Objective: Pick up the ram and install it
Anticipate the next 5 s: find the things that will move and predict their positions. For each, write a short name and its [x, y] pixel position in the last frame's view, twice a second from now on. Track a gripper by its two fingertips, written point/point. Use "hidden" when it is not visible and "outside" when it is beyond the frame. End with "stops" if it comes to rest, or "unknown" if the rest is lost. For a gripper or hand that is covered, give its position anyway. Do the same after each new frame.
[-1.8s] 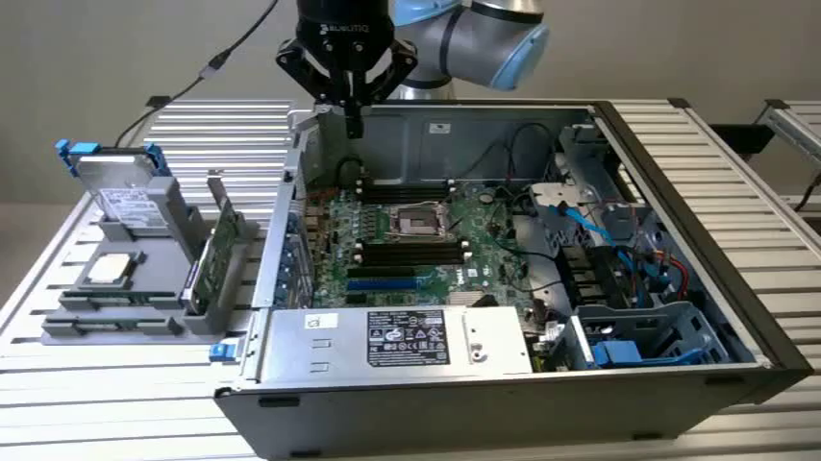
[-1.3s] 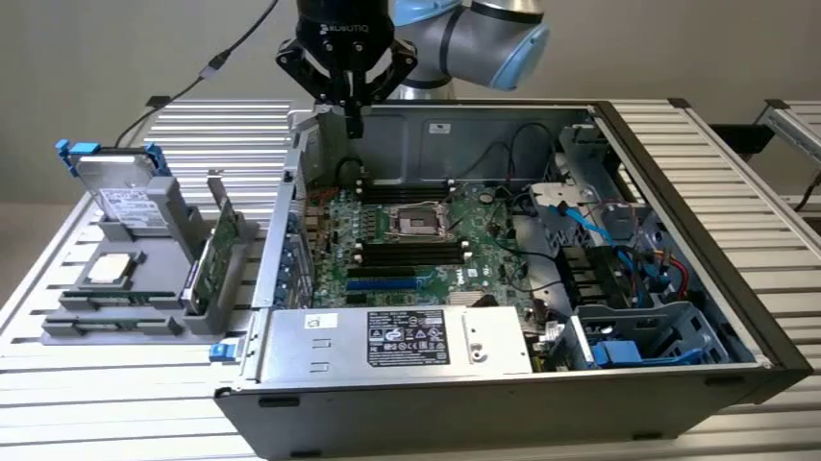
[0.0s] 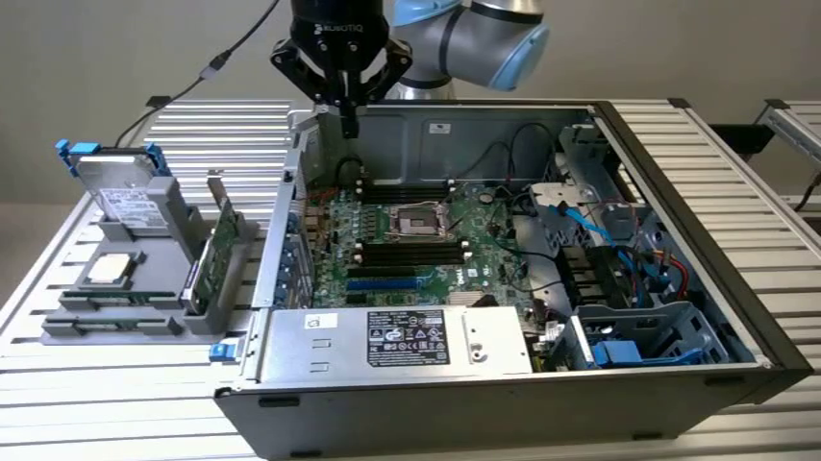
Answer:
gripper: [347, 131]/[347, 131] [325, 132]/[325, 132] [303, 132]/[303, 132] [281, 132]/[280, 132] [258, 133]/[257, 133] [235, 134]/[234, 134] [211, 136]/[211, 136] [201, 142]/[201, 142] [194, 147]/[194, 147] [186, 147]/[186, 147] [178, 147]/[178, 147]

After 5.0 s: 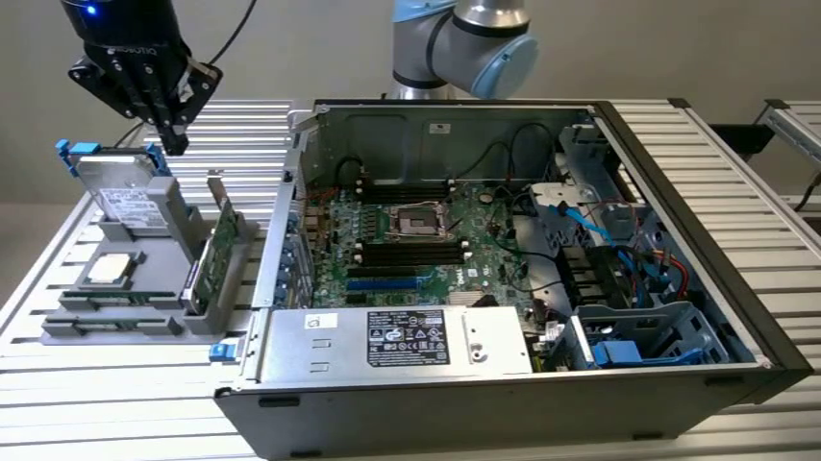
gripper: [178, 147]/[178, 147] [172, 148]/[171, 148] [165, 148]/[164, 148] [156, 148]/[156, 148] [148, 149]/[148, 149] [135, 150]/[135, 150] [113, 153]/[112, 153] [96, 160]/[96, 160] [88, 167]/[87, 167] [87, 172]/[86, 172] [88, 174]/[88, 174]

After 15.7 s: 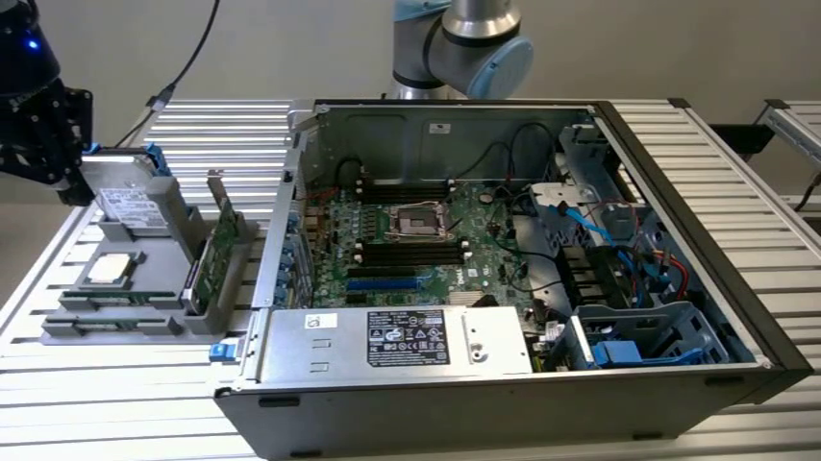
gripper: [80, 199]/[80, 200] [80, 200]/[80, 200] [80, 200]/[79, 201] [84, 194]/[74, 207] [83, 192]/[70, 209] [83, 192]/[69, 209] [83, 192]/[69, 209] [82, 193]/[68, 210] [68, 196]/[53, 214] [62, 204]/[47, 222] [62, 213]/[48, 231]

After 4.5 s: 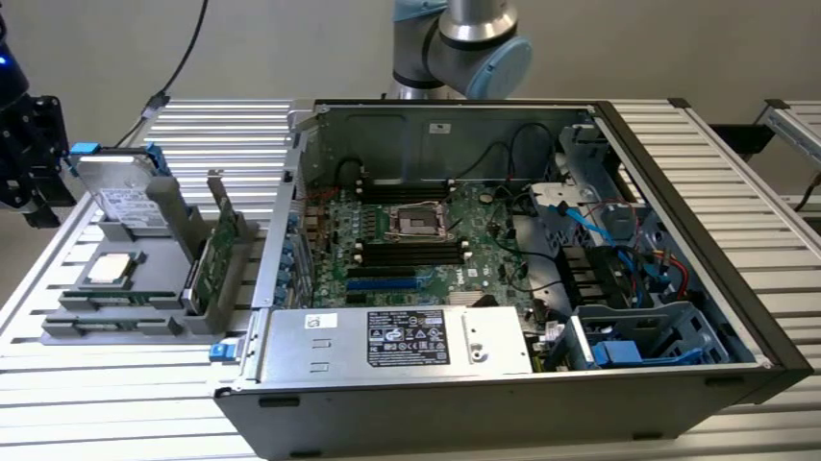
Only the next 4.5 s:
gripper: [62, 204]/[47, 222] [62, 213]/[48, 231] [63, 222]/[49, 240] [66, 230]/[52, 248] [69, 237]/[55, 256] [72, 245]/[59, 264] [75, 253]/[62, 272] [77, 261]/[65, 280] [80, 267]/[68, 287] [84, 271]/[72, 291]

